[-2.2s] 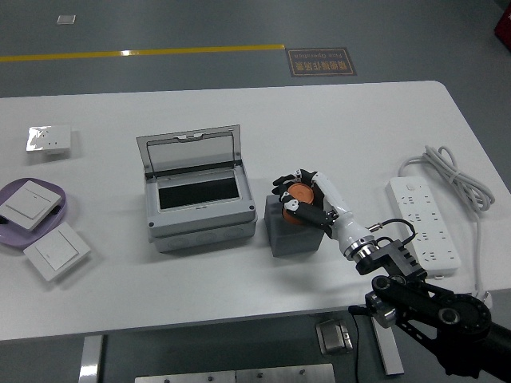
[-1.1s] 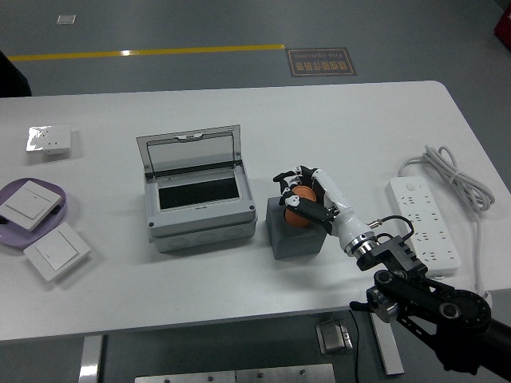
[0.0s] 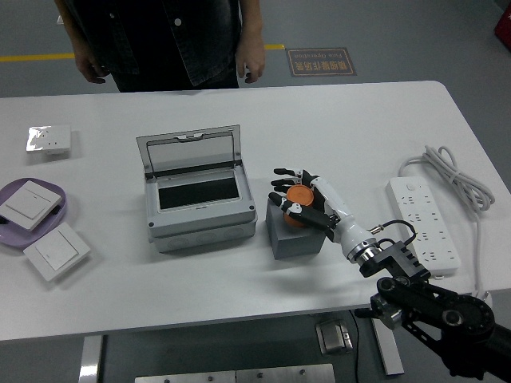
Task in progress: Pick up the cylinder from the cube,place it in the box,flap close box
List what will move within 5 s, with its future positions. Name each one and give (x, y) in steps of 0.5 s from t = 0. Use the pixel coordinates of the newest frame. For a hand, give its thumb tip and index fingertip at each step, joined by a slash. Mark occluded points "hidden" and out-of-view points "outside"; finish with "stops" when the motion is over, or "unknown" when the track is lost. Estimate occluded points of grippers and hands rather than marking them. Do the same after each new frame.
black and white robot hand: (269, 195)/(274, 171) (267, 199)/(272, 175) (271, 207)/(272, 175) (280, 189)/(276, 167) (287, 194)/(271, 188) (290, 193)/(274, 187) (285, 188)/(274, 177) (278, 190)/(272, 174) (273, 194)/(271, 177) (268, 199)/(270, 181) (268, 203)/(270, 182)
human hand on the left: (109, 73)/(105, 81) (133, 82)/(130, 88) (139, 73)/(141, 78) (133, 85)/(133, 91) stops
human hand on the right: (241, 77)/(247, 82) (224, 86)/(229, 93) (227, 144)/(258, 162) (241, 149)/(251, 172) (241, 149)/(251, 173) (244, 149)/(254, 172) (237, 151)/(255, 172) (237, 152)/(256, 172) (240, 153)/(258, 172) stops

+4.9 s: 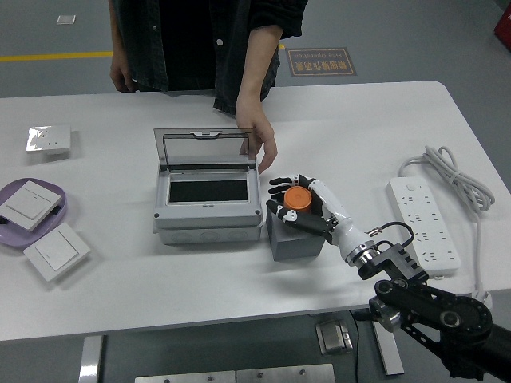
orange cylinder: (298, 206) (298, 206) (299, 206) (298, 201) (276, 192) (223, 183) (208, 182) (216, 178) (220, 178) (218, 189) (218, 191)
black and white robot hand: (267, 203)/(270, 182) (271, 203)/(270, 182) (277, 200)/(272, 184) (281, 195)/(273, 181) (256, 187)/(248, 173) (196, 181)/(184, 170) (181, 192)/(170, 175) (192, 188)/(183, 165) (196, 188)/(187, 163) (191, 187)/(186, 155) (185, 144)/(188, 113)
human hand on the left: (132, 87)/(130, 92) (132, 87)/(130, 92) (132, 87)/(130, 92) (131, 87)/(130, 92) (131, 87)/(129, 92) (132, 87)/(129, 92) (160, 109)/(144, 135) (180, 125)/(156, 166) (182, 128)/(157, 169) stops
human hand on the right: (244, 153)/(259, 172) (244, 153)/(259, 172) (242, 153)/(259, 172) (240, 153)/(259, 172) (238, 149)/(261, 170) (237, 141)/(263, 167) (237, 142)/(261, 168) (238, 138)/(260, 167) (238, 136)/(259, 166) stops

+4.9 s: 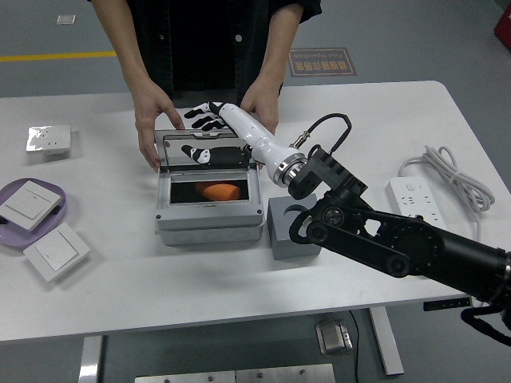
grey box with transparent hinged lid: (209, 190) (210, 192) (211, 195) (212, 202) stops
black and white robot hand: (182, 148)/(184, 116) (198, 135)/(202, 111) (206, 164)/(209, 142) (200, 205)/(204, 178) (247, 141)/(251, 123) (282, 89)/(285, 70) (298, 113)/(293, 84) (334, 138)/(335, 107) (343, 145)/(344, 115) (348, 143)/(349, 114) (350, 145)/(351, 116)
human hand on the left: (181, 129)/(158, 170) (182, 131)/(158, 171) (180, 130)/(159, 170) (162, 112)/(147, 148) (84, 56)/(87, 69) outside outside outside outside outside outside
human hand on the right: (240, 133)/(260, 168) (241, 134)/(261, 168) (241, 135)/(262, 168) (235, 126)/(258, 154) (205, 82)/(219, 91) (56, 88)/(46, 96) outside outside outside outside outside

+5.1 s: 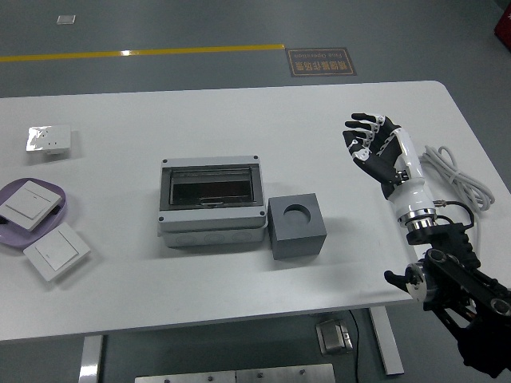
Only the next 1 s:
black and white robot hand: (350, 145)/(351, 117) (333, 156)/(331, 122) (337, 138)/(320, 124)

